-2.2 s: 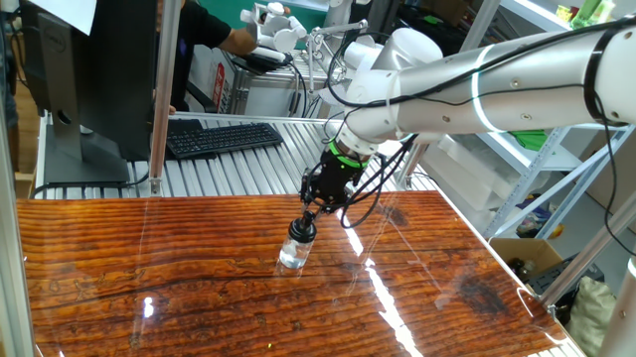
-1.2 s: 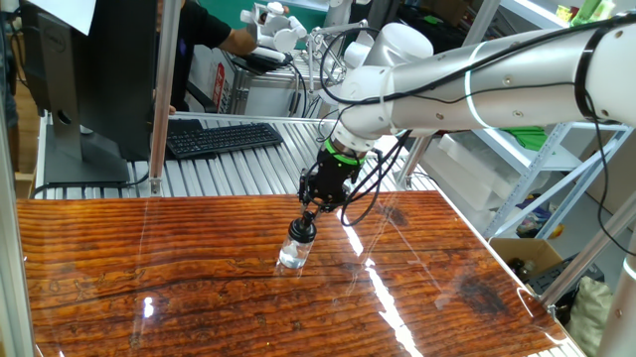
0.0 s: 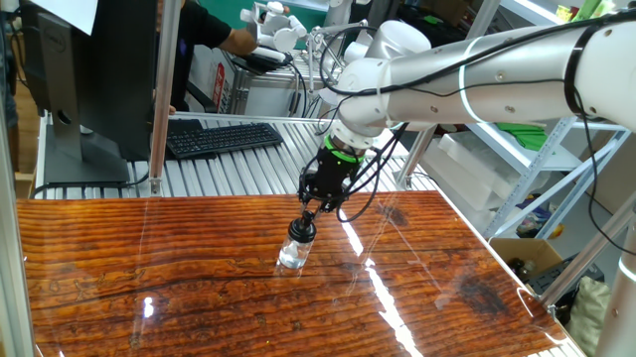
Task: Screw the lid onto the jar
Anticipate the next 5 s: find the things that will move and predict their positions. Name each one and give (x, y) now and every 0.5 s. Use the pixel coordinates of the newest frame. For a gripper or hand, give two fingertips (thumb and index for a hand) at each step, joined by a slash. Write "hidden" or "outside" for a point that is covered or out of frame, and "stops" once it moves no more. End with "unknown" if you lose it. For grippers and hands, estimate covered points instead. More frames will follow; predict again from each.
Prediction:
gripper: (302, 214)/(310, 218) (302, 214)/(311, 218) (298, 215)/(309, 220) (298, 215)/(309, 221) (298, 215)/(309, 221) (298, 215)/(309, 221) (297, 213)/(308, 219) (285, 200)/(316, 209) (284, 201)/(317, 202) (292, 203)/(316, 203) (291, 205)/(315, 207)

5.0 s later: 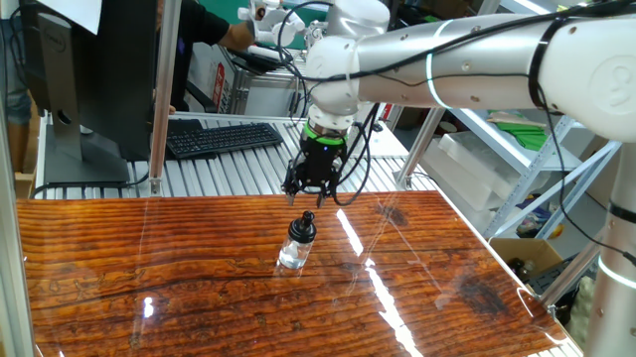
gripper: (291, 205)/(315, 206) (293, 209)/(317, 210) (294, 214)/(318, 214) (293, 216)/(317, 216) (297, 218)/(313, 218) stops

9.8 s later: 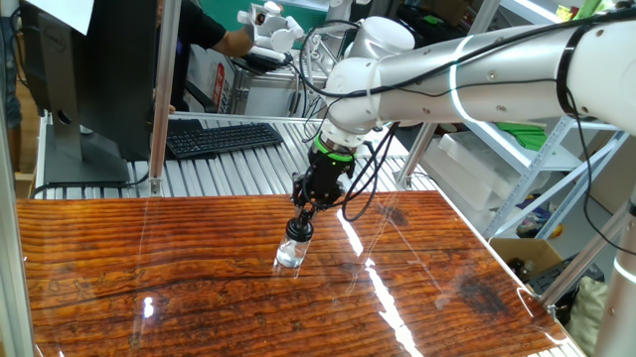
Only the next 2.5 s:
hand on the left: (172, 107)/(175, 111) (174, 104)/(176, 110) (185, 97)/(183, 108) (203, 97)/(205, 108) (241, 109)/(240, 119) (261, 116)/(255, 127)

